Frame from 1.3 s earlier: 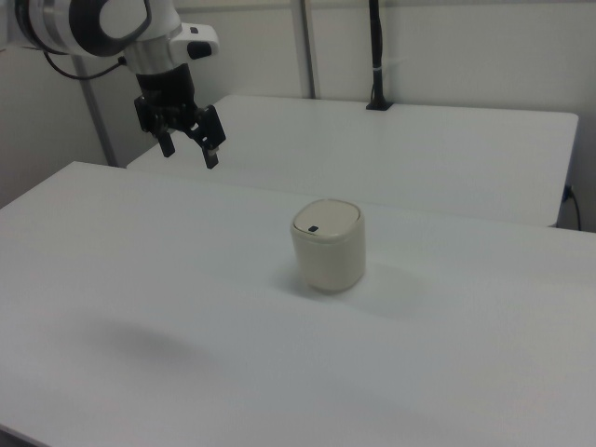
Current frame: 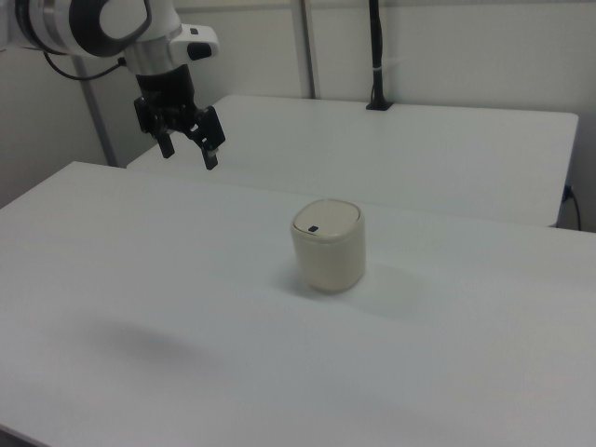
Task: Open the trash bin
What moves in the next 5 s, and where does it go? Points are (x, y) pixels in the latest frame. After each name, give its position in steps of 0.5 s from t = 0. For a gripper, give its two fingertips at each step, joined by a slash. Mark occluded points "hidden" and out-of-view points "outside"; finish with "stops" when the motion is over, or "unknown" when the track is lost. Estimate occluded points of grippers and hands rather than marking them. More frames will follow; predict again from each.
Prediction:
beige trash bin lid: (327, 217) (327, 217) (327, 217) (327, 217) (327, 217) (327, 217) (327, 217) (327, 217) (332, 199) (337, 184) (337, 183)
gripper: (213, 166)/(173, 157) (213, 167)/(173, 157) (215, 167)/(174, 157) (234, 172)/(190, 167) (279, 174)/(253, 171) (299, 178)/(298, 178) (307, 207)/(307, 207) (316, 223)/(316, 223) (320, 213)/(320, 213) (294, 183)/(292, 182) (253, 178)/(229, 167)

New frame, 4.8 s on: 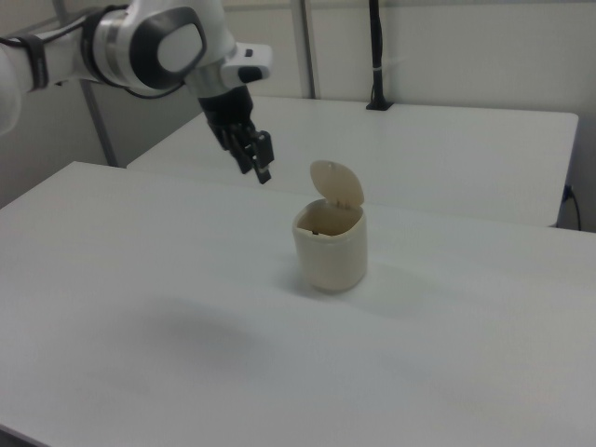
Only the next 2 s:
gripper: (267, 180)/(250, 172) (233, 176)/(202, 163) (227, 177)/(188, 170) stops

